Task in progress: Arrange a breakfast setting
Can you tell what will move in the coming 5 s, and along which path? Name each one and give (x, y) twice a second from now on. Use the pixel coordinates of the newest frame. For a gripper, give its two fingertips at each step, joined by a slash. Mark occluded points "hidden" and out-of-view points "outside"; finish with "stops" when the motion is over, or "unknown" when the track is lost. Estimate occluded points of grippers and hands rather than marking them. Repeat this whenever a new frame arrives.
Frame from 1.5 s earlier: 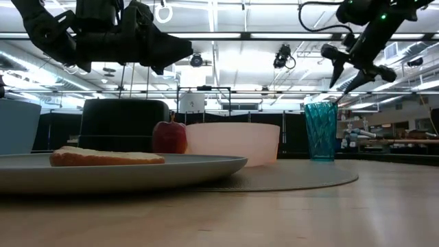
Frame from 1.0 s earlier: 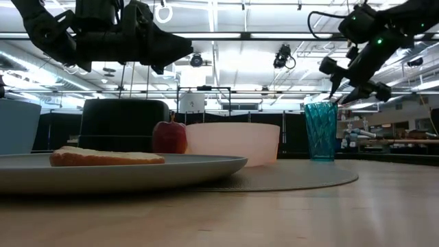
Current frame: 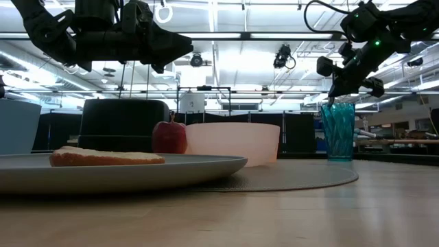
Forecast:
metal spoon: (336, 128) (335, 96) (334, 63) (334, 55) (363, 98) (356, 128) (337, 152) (327, 162) (317, 164) (311, 164) (311, 164)
slice of bread: (106, 158) (106, 158) (106, 158) (106, 158) (106, 158) (102, 158) (98, 157) stops
robot's left gripper: (194, 47)/(192, 40) (194, 43)/(192, 37) (193, 31)/(191, 27) (193, 35)/(192, 32) (192, 42)/(187, 39) (153, 22)/(138, 16) (124, 4)/outside (125, 1)/outside outside outside (93, 26)/(74, 11)
robot's right gripper: (329, 96)/(330, 97) (324, 78)/(325, 78) (330, 34)/(331, 34) (309, 25)/(310, 26) (316, 80)/(317, 80) (306, 128)/(307, 128) (301, 143)/(303, 144) (299, 153)/(301, 154) (287, 148)/(302, 152) (274, 111)/(288, 116) (270, 60)/(280, 67)

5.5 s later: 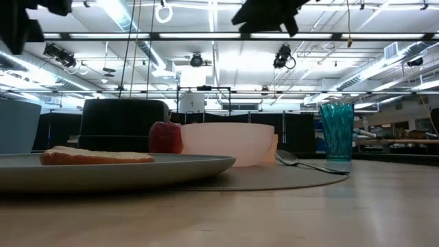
light blue cup: (8, 133) (8, 133) (8, 133) (10, 133) (11, 133) (27, 123) (83, 83) (144, 87) (205, 101) (247, 111) (259, 115)
robot's left gripper: (15, 54)/(6, 42) (13, 75)/(9, 62) (16, 99)/(15, 96) (22, 110)/(27, 111) (23, 113)/(26, 113) (24, 117)/(24, 117) (81, 69)/(81, 69) (177, 46)/(177, 46) (233, 78)/(233, 78) (244, 94)/(244, 94) (250, 105)/(250, 105)
robot's right gripper: (234, 24)/(240, 32) (229, 27)/(237, 37) (233, 40)/(237, 49) (238, 43)/(240, 52) (244, 38)/(243, 49) (264, 30)/(259, 41) (273, 31)/(271, 39) (290, 50)/(288, 55) (329, 77)/(323, 83) (333, 76)/(326, 82) (334, 76)/(327, 83)

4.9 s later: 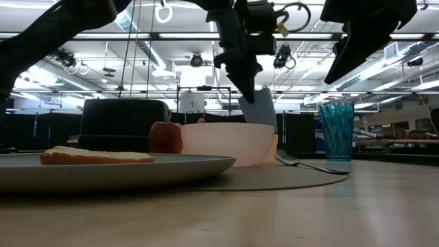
light blue cup: (259, 115) (255, 117) (252, 120) (249, 129) (248, 135) (251, 137) stops
grey plate: (106, 172) (99, 172) (95, 173) stops
slice of bread: (96, 157) (86, 158) (79, 158) stops
robot's left gripper: (252, 102)/(252, 102) (247, 105)/(247, 105) (247, 109)/(247, 109) (245, 118)/(245, 117) (243, 124)/(242, 124) (245, 125)/(242, 125) (241, 115)/(238, 114) (242, 42)/(240, 37) outside outside outside
robot's right gripper: (333, 76)/(327, 83) (336, 76)/(329, 84) (334, 78)/(328, 85) (344, 75)/(334, 86) (346, 74)/(336, 86) (347, 73)/(335, 86) (343, 75)/(331, 85) (304, 45)/(293, 54) outside outside outside

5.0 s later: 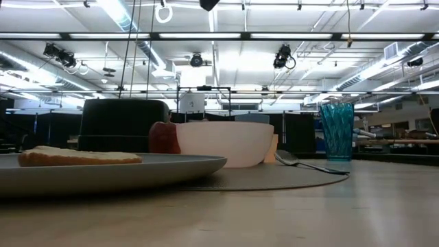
Cheerios cereal box: hidden hidden hidden hidden (377, 77) (376, 73) (374, 71) (371, 70) (355, 52) (332, 24) hidden
robot's left gripper: outside outside outside outside outside (261, 12)/outside (284, 48)/(305, 31) (314, 33)/(332, 18) (323, 6)/(324, 5) outside outside

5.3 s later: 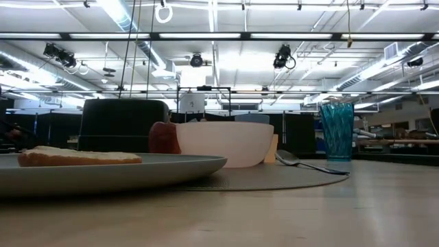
Cheerios cereal box: hidden hidden hidden hidden hidden hidden (322, 5) (320, 22) (310, 45) (289, 52) (274, 50)
robot's left gripper: outside outside outside outside outside outside outside (175, 30)/(179, 19) (143, 55)/(145, 51) (138, 60)/(139, 58) (136, 60)/(137, 59)
robot's right gripper: outside outside outside outside outside outside outside outside outside/(342, 2) outside/(316, 2) outside

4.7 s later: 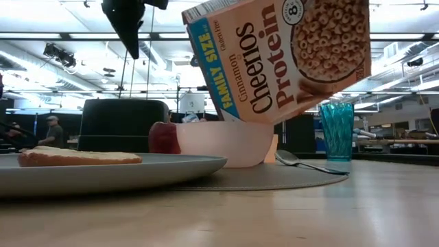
Cheerios cereal box: (281, 52) (269, 49) (264, 48) (269, 45) (273, 41) (280, 43) (287, 44) (281, 38) (280, 32) (299, 30) (319, 27)
robot's left gripper: (137, 60)/(137, 59) (137, 60)/(137, 59) (137, 60)/(137, 59) (137, 60)/(137, 59) (138, 60)/(138, 59) (138, 60)/(139, 59) (141, 59)/(142, 58) (141, 60)/(142, 59) (144, 56)/(144, 54) outside outside
robot's right gripper: outside outside outside outside outside outside outside outside outside outside outside/(357, 10)

